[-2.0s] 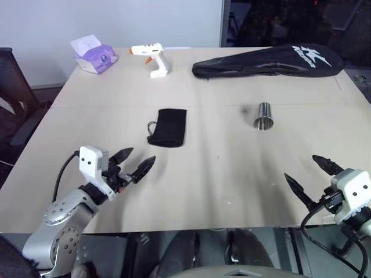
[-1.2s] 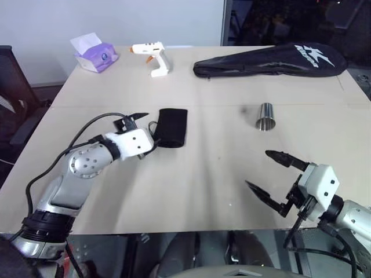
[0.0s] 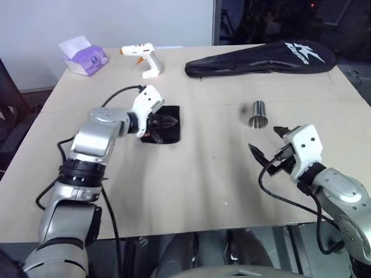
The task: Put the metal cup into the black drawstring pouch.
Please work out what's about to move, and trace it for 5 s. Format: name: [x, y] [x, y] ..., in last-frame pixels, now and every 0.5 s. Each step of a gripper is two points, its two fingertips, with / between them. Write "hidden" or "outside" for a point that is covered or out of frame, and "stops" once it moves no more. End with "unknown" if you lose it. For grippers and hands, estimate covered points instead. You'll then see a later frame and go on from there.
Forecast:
black drawstring pouch: [164, 125] [169, 123] [170, 123] [170, 122] [170, 120] [178, 119] [187, 118] [189, 118] [192, 116] [190, 115] [185, 114]
metal cup: [259, 115] [263, 116] [263, 116] [260, 116] [259, 115] [258, 114] [257, 113] [260, 111] [212, 124] [210, 127] [207, 124]
left gripper: [173, 118]/[177, 122] [156, 123]/[164, 140] [169, 123]/[173, 137] [172, 123]/[175, 132] [176, 122]/[178, 126] [184, 121]/[186, 124] [194, 117]/[195, 120] [197, 116]/[198, 119] [203, 112]/[205, 115] [200, 115]/[201, 118] [196, 112]/[197, 115]
right gripper: [248, 144]/[273, 127] [230, 168]/[250, 142] [227, 167]/[249, 141] [230, 164]/[252, 141] [232, 162]/[254, 140] [243, 138]/[260, 128] [251, 111]/[259, 112] [257, 117]/[261, 115] [211, 135]/[217, 131] [210, 141]/[216, 137] [206, 136]/[212, 131]

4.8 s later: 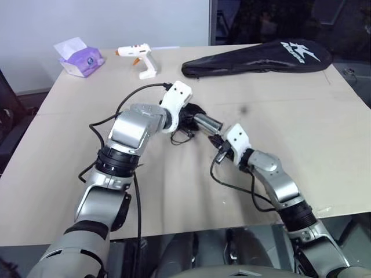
black drawstring pouch: [187, 115] [183, 112] [182, 109] [183, 111] [185, 112] [187, 110] [186, 112] [186, 116] [186, 117] [188, 119] [186, 120]
metal cup: [208, 124] [206, 123] [202, 122] [195, 119] [193, 117] [194, 115] [193, 117] [192, 118] [190, 119] stops
left gripper: [196, 113]/[197, 116] [196, 112]/[198, 115] [199, 113]/[201, 115] [202, 114]/[203, 117] [205, 115]/[206, 119] [208, 117]/[209, 120] [205, 116]/[207, 119] [204, 118]/[205, 121] [200, 116]/[201, 119] [204, 117]/[205, 120] [196, 113]/[197, 115]
right gripper: [208, 137]/[213, 132] [204, 136]/[209, 130] [197, 133]/[204, 128] [197, 127]/[207, 119] [197, 125]/[206, 118] [192, 127]/[198, 125] [188, 129]/[196, 124] [185, 131]/[196, 123] [188, 131]/[196, 119] [188, 133]/[196, 120] [193, 139]/[203, 125]

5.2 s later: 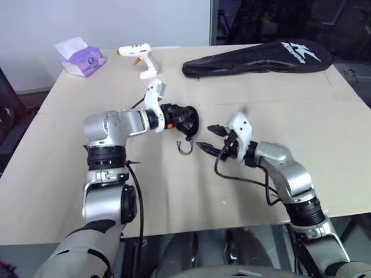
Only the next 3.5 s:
black drawstring pouch: [185, 120] [190, 109] [194, 111] [218, 118] [223, 118] [220, 118] [210, 116] [205, 114]
metal cup: [187, 120] [194, 111] [197, 112] hidden hidden hidden hidden hidden
left gripper: [191, 111]/[193, 113] [193, 98]/[194, 101] [201, 102]/[202, 105] [224, 103]/[231, 115] [243, 113]/[246, 126] [240, 115]/[241, 120] [228, 118]/[228, 124] [181, 116]/[197, 131]
right gripper: [195, 142]/[207, 127] [181, 133]/[192, 125] [209, 126]/[210, 122] [238, 117]/[240, 114] [245, 115]/[247, 112] [254, 119]/[256, 116] [277, 128]/[278, 126] [260, 161]/[284, 145]

